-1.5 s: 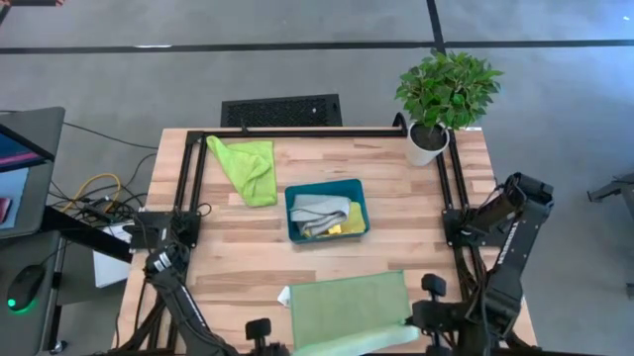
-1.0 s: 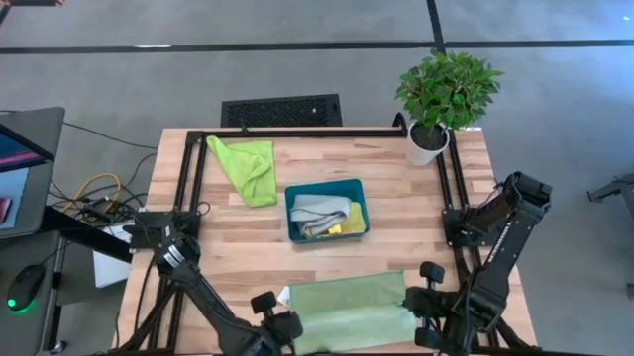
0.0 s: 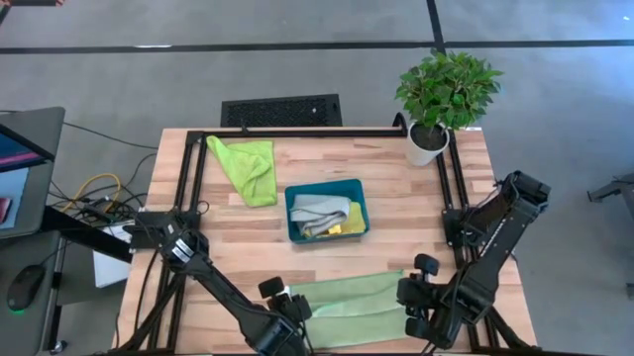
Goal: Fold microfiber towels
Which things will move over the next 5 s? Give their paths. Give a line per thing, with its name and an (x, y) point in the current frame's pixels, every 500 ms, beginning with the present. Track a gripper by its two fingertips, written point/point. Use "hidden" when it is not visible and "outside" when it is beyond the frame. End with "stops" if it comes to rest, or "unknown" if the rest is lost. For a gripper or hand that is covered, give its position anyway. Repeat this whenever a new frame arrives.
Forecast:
pale green towel: (351, 311) (350, 311) (350, 311) (349, 310) (342, 308) (331, 308) (311, 314) (298, 320) stops
robot's left gripper: (290, 303)/(293, 311) (287, 306)/(290, 317) (286, 306)/(290, 317) (286, 306)/(290, 317) (286, 306)/(290, 317) (282, 306)/(285, 317) (277, 307)/(282, 317) (269, 306)/(275, 316) (260, 312)/(266, 322) (259, 313)/(265, 322) (255, 315)/(262, 325)
robot's right gripper: (397, 300)/(399, 287) (399, 337)/(394, 318) (399, 345)/(395, 328) (404, 329)/(402, 314) (392, 309)/(392, 307) (370, 295)/(369, 294) (329, 307)/(328, 306) (313, 312)/(312, 311) (298, 316)/(297, 315) (302, 322)/(298, 317) (307, 335)/(297, 319)

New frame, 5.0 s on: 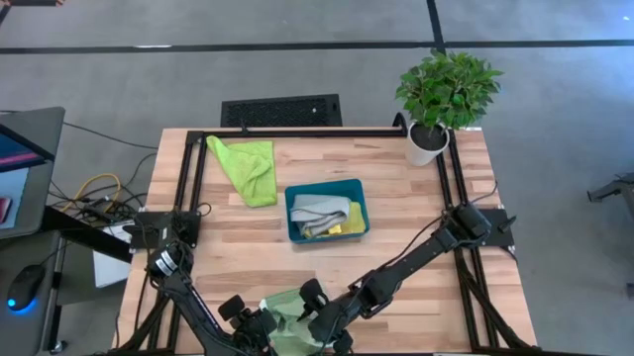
pale green towel: (297, 324) (298, 324) (299, 323) (300, 322) (300, 322) (300, 322) (300, 323) (300, 324) (307, 309) (315, 291) (320, 260)
robot's left gripper: (255, 315)/(262, 325) (256, 315)/(263, 324) (272, 321)/(277, 332) (276, 327)/(281, 339) stops
robot's right gripper: (307, 335)/(297, 319) (308, 325)/(300, 308) (317, 329)/(308, 314) (326, 313)/(327, 297) (324, 314)/(327, 300) (321, 310)/(324, 296) (318, 312)/(321, 299) (318, 313)/(318, 307) (319, 298)/(319, 297) (326, 271)/(326, 271) (332, 245)/(332, 244)

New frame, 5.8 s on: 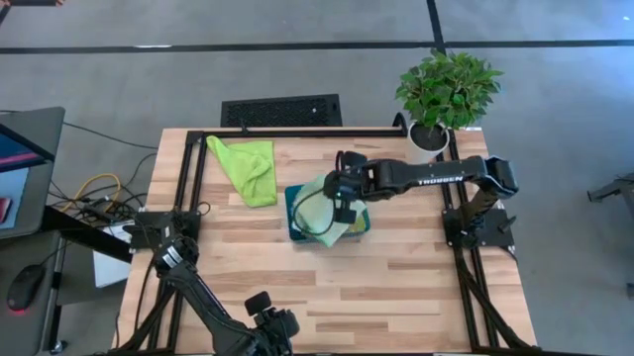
robot's left gripper: (283, 318)/(288, 330) (282, 314)/(287, 326) (277, 307)/(283, 317) (291, 284)/(295, 295) (307, 242)/(309, 253) (305, 185)/(308, 196) (299, 164)/(302, 173) (275, 158)/(278, 163) (270, 179)/(272, 183) (261, 185)/(264, 188) (258, 199)/(262, 202)
robot's right gripper: (336, 188)/(336, 188) (336, 191)/(337, 187) (340, 195)/(341, 181) (360, 210)/(360, 193) (381, 231)/(383, 214) (388, 247)/(389, 229) (384, 231)/(389, 214) (387, 223)/(393, 207) stops

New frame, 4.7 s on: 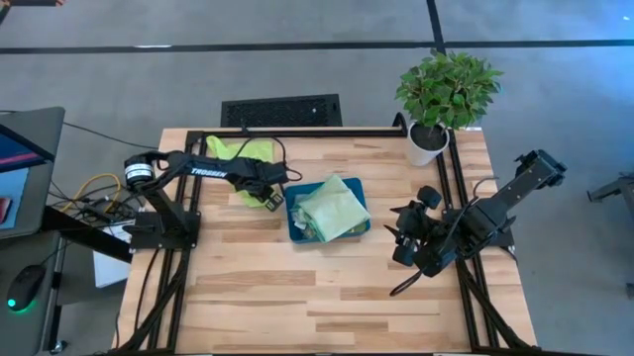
lime green towel: (249, 168) (252, 181) (258, 212) (261, 228) (263, 238) stops
robot's left gripper: (261, 189)/(264, 192) (260, 208)/(264, 212) (266, 243)/(270, 246) (291, 279)/(293, 283) (292, 279)/(295, 284) (280, 244)/(284, 248) (280, 243)/(283, 247) (281, 240)/(285, 244) (280, 239)/(283, 243) (278, 239)/(280, 241) (279, 239)/(279, 240)

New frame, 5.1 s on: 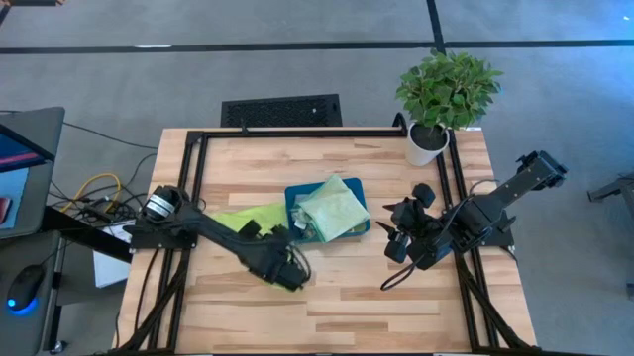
lime green towel: (262, 240) (261, 247) (261, 250) (262, 250) (262, 250) (262, 250) (261, 252) (260, 253) (260, 254) (276, 262) (293, 270)
robot's left gripper: (274, 242)/(275, 242) (250, 273)/(250, 273) (235, 284)/(235, 284) (235, 291)/(235, 291) (236, 293)/(236, 293) (238, 296)/(238, 296) (238, 296)/(238, 296) (238, 297)/(238, 297) (234, 304)/(234, 304) (247, 303)/(247, 303) (263, 283)/(263, 283)
robot's right gripper: (377, 222)/(385, 206) (377, 227)/(382, 210) (345, 282)/(339, 266) (316, 304)/(308, 291) (299, 295)/(293, 282) (299, 292)/(292, 279) (300, 292)/(293, 279) (301, 286)/(297, 275) (302, 281)/(302, 280) (316, 286)/(316, 286) (328, 269)/(328, 269)

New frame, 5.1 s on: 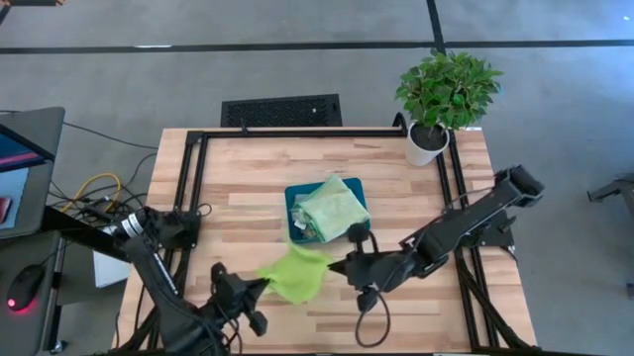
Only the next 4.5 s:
lime green towel: (296, 272) (318, 265) (331, 262) (334, 248) (331, 242) (330, 261) (331, 286) (330, 292) (330, 287) (329, 281)
robot's left gripper: (269, 278)/(269, 278) (286, 253)/(286, 253) (292, 255)/(292, 255) (293, 234)/(293, 234) (294, 219)/(294, 219) (288, 285)/(288, 285) (296, 341)/(296, 341) (289, 314)/(289, 314) (286, 287)/(286, 287) (286, 273)/(286, 274)
robot's right gripper: (329, 267)/(329, 267) (353, 256)/(353, 256) (379, 250)/(379, 250) (377, 230)/(377, 230) (377, 216)/(377, 215) (384, 281)/(384, 280) (384, 333)/(383, 333) (373, 304)/(373, 304) (366, 274)/(366, 274) (366, 272)/(366, 270)

